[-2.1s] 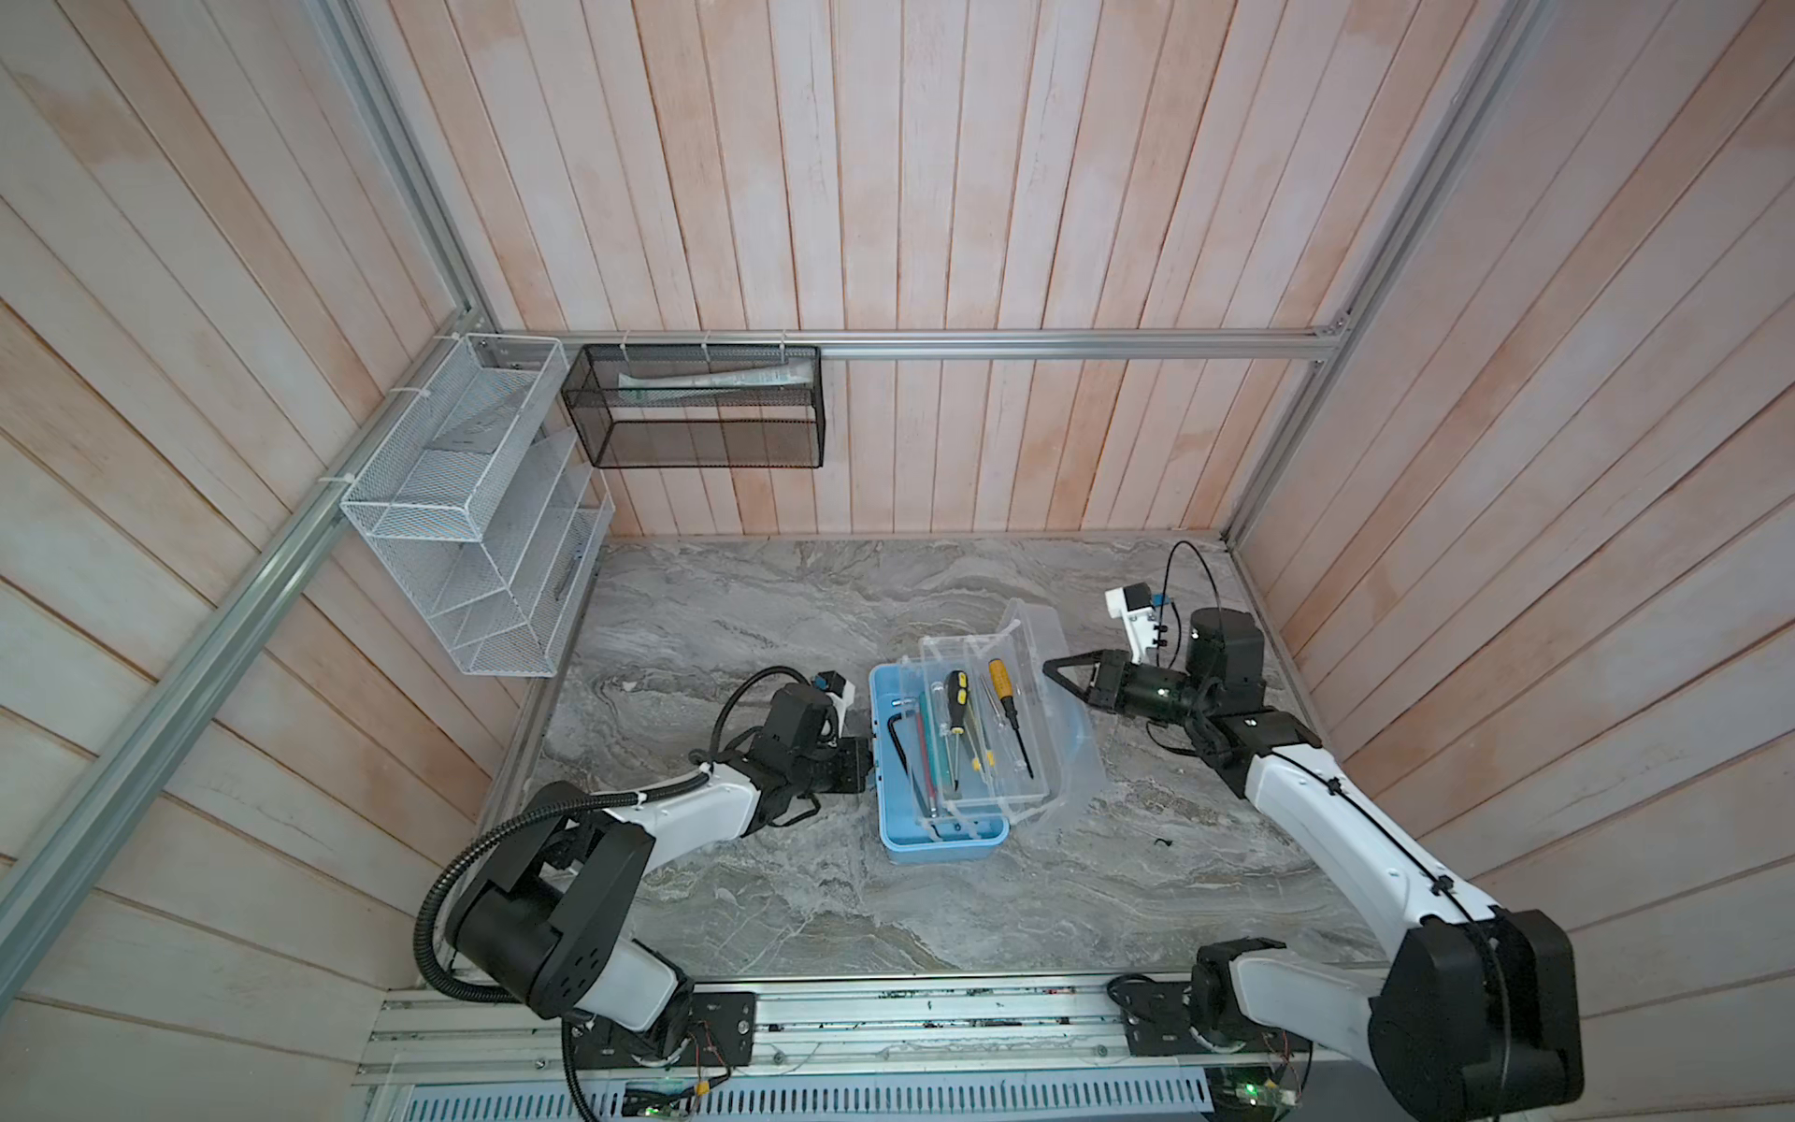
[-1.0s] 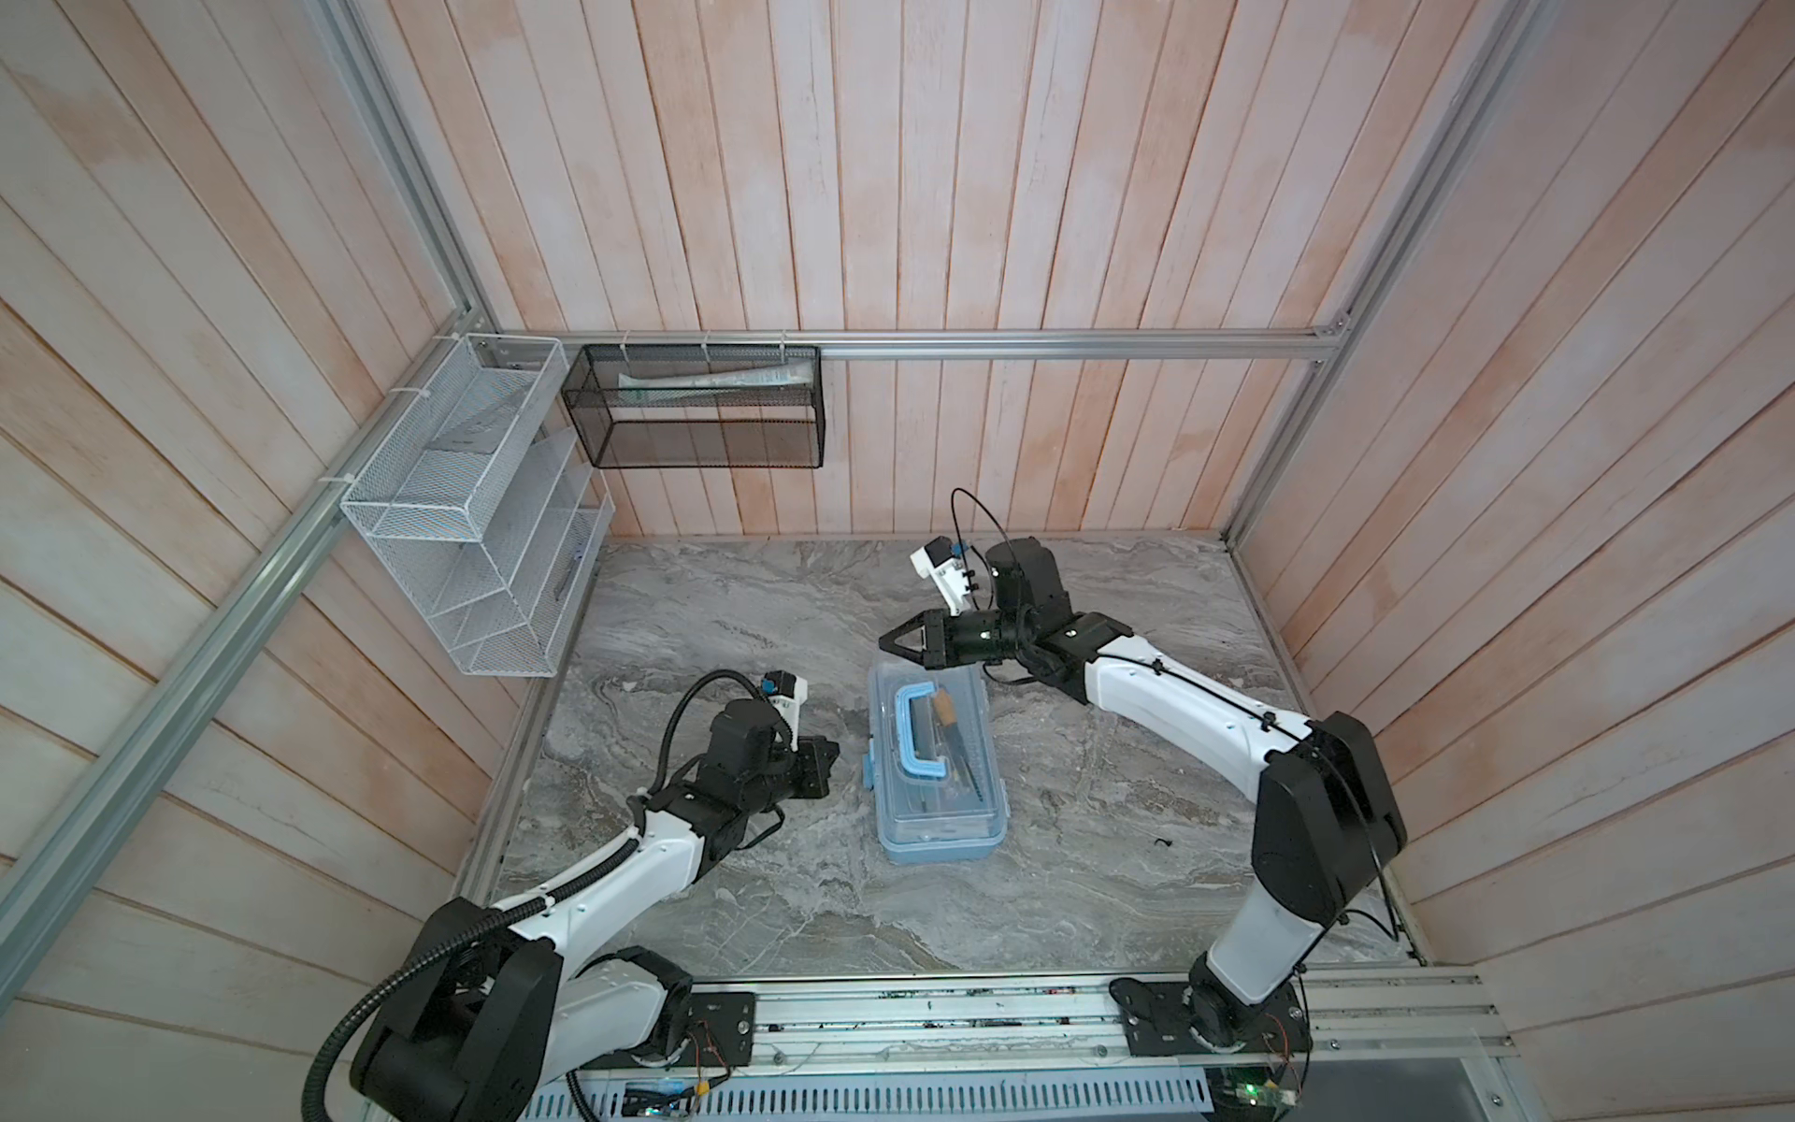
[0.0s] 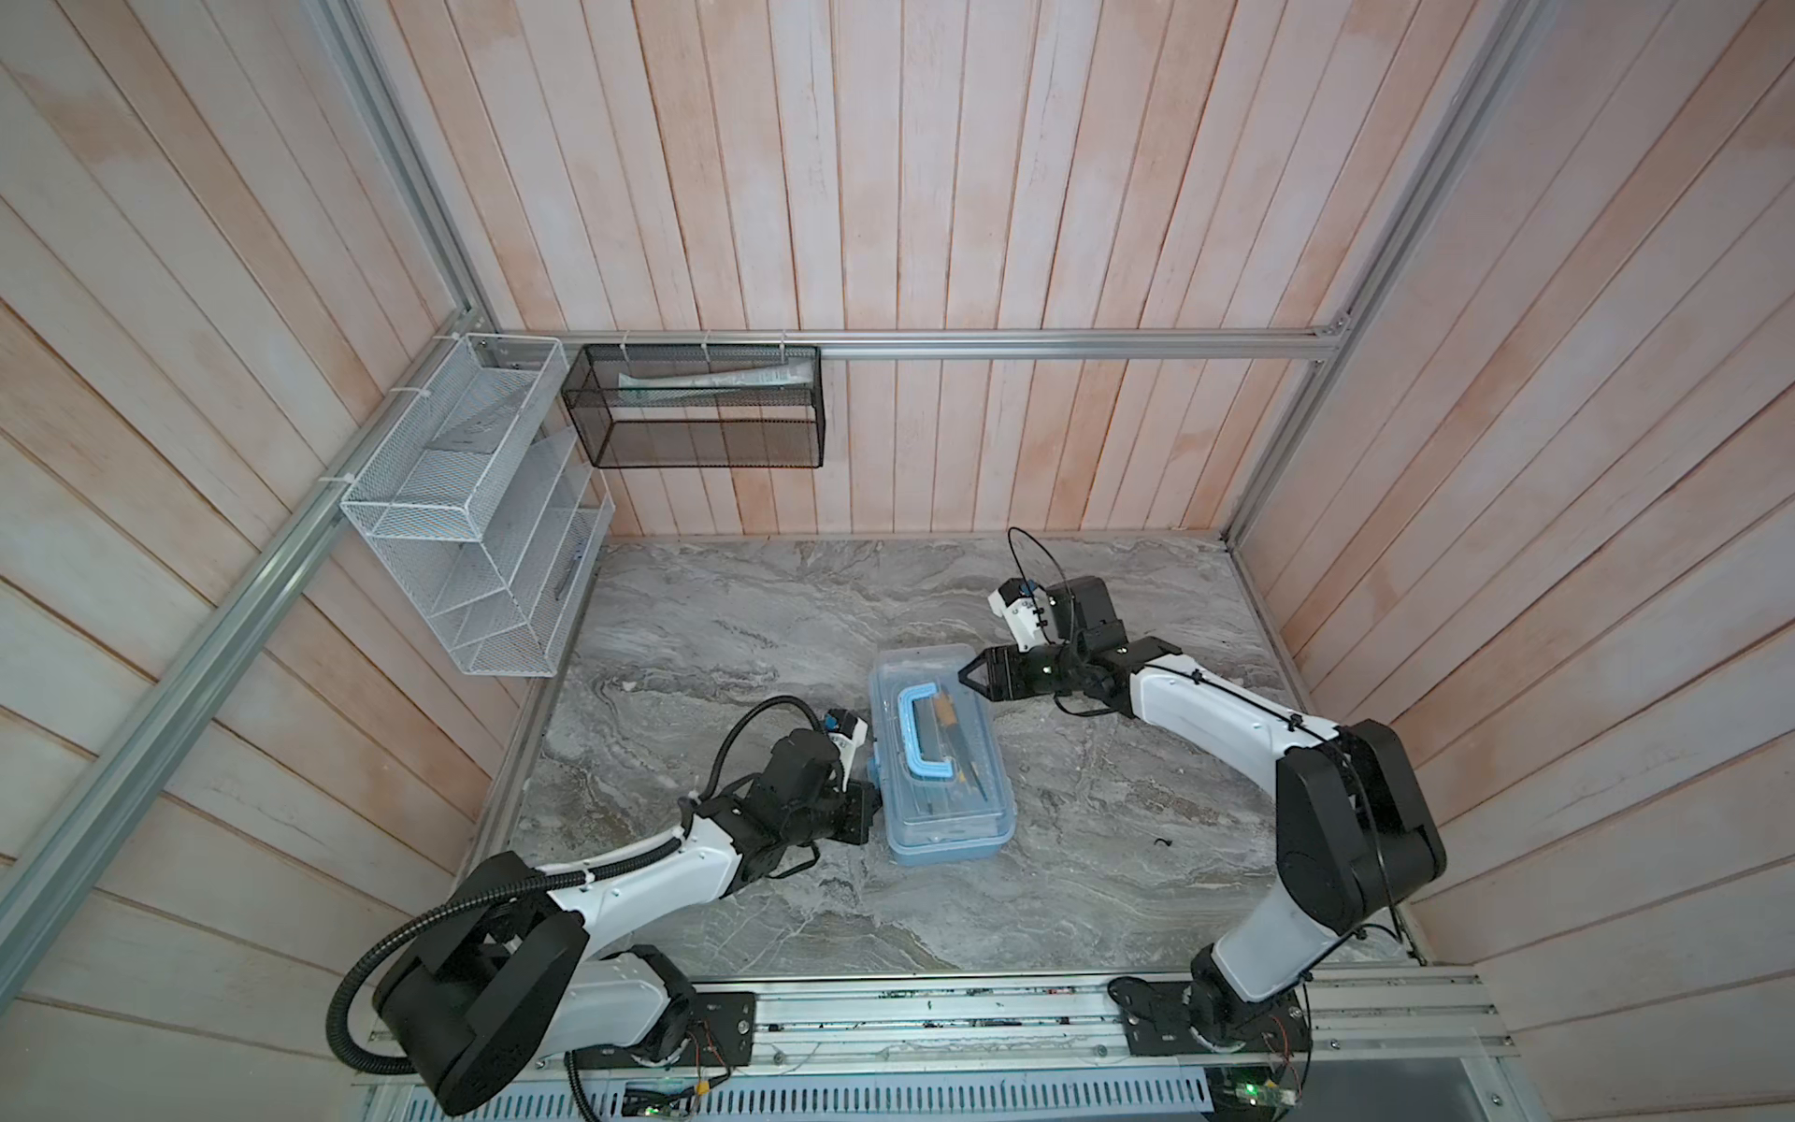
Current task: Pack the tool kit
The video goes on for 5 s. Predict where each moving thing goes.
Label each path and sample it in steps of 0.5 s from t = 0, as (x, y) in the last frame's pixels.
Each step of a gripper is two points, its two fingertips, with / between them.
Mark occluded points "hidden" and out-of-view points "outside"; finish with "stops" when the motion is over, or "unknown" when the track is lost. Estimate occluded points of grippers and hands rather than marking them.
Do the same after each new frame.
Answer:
robot's left gripper: (881, 800)/(883, 800) (861, 805)/(907, 815) (830, 793)/(894, 808) (836, 778)/(898, 796) (822, 775)/(887, 785) (846, 771)/(879, 774) (868, 788)/(887, 787) (858, 774)/(874, 773) (860, 771)/(874, 770) (861, 770)/(873, 769) (870, 761)/(881, 760)

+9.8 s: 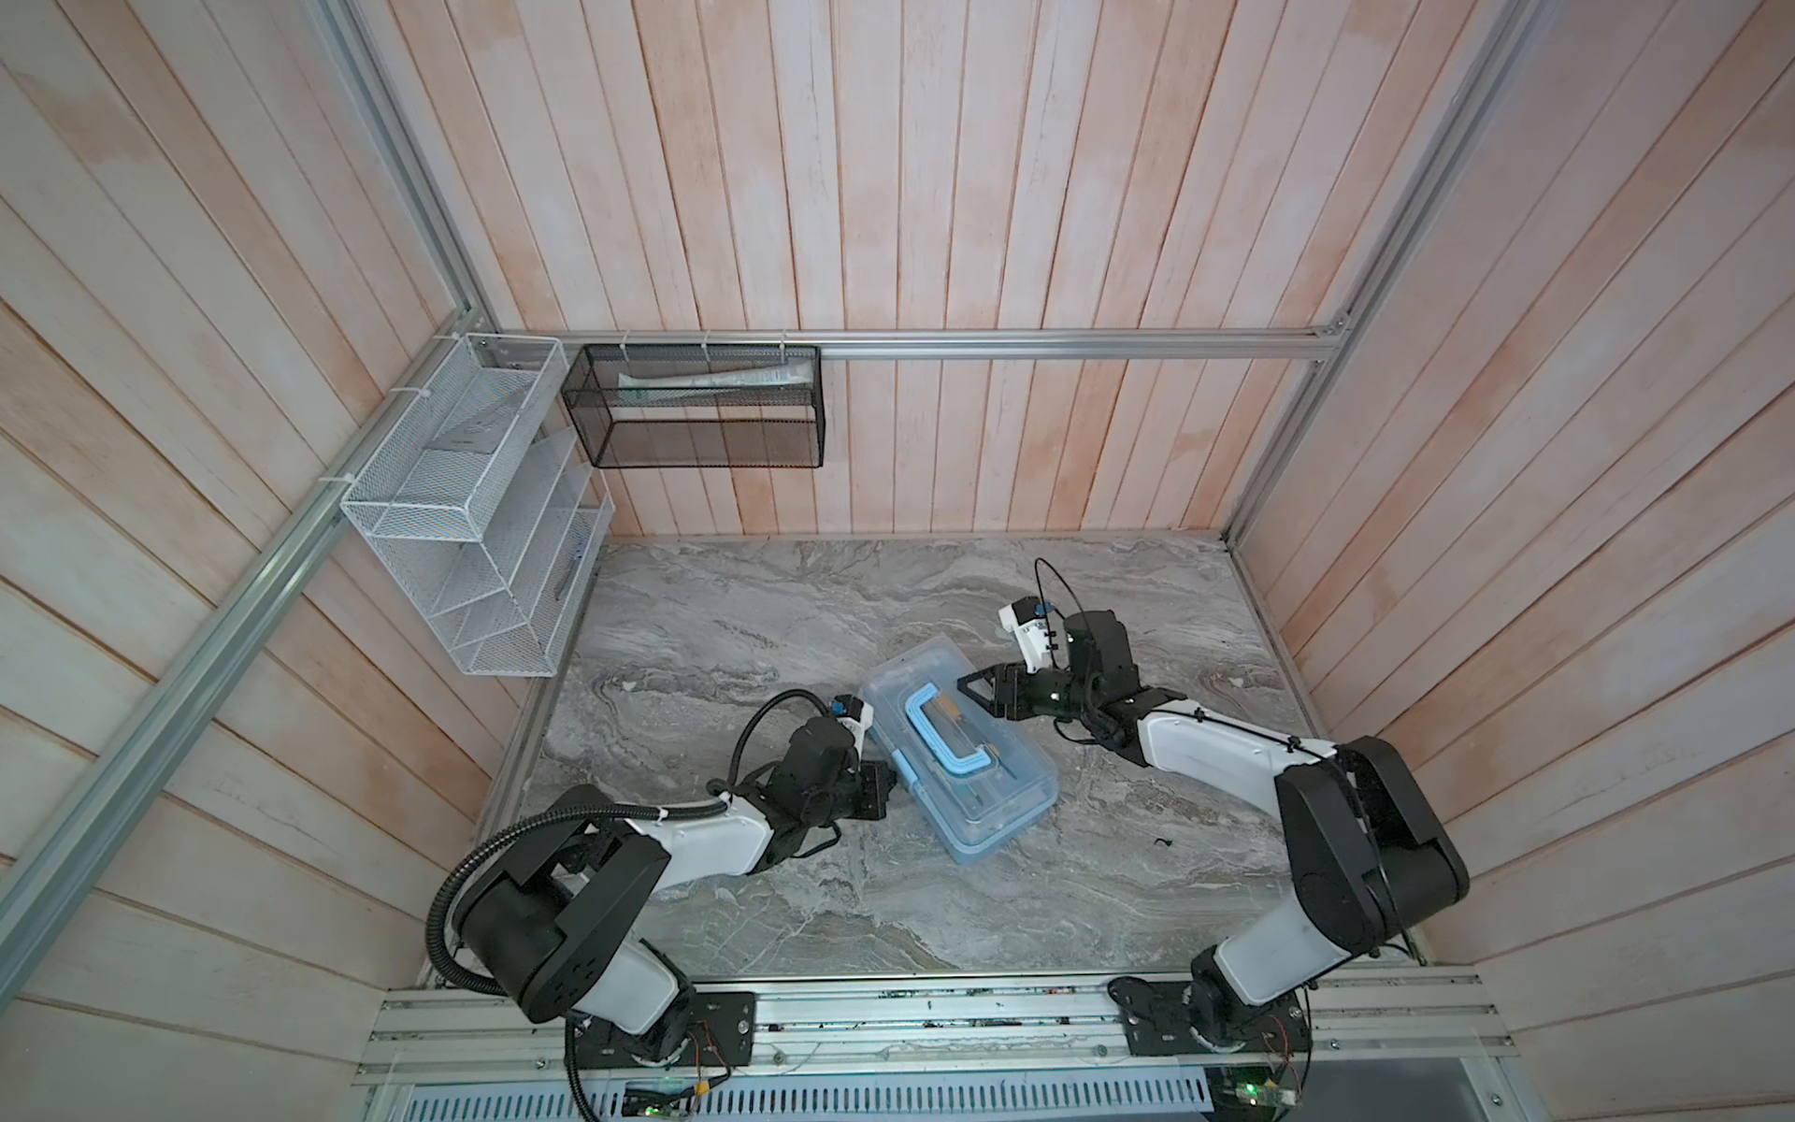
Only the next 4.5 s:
robot's left gripper: (896, 777)/(897, 777) (720, 670)/(766, 661) (633, 695)/(701, 678) (653, 681)/(721, 673) stops
robot's right gripper: (958, 686)/(976, 683) (1116, 644)/(1148, 654) (1177, 701)/(1222, 713) (1148, 677)/(1217, 686) (1144, 679)/(1212, 686) (1146, 679)/(1209, 685) (1144, 678)/(1211, 685) (1143, 679)/(1211, 685) (1159, 681)/(1195, 684) (1143, 679)/(1210, 685)

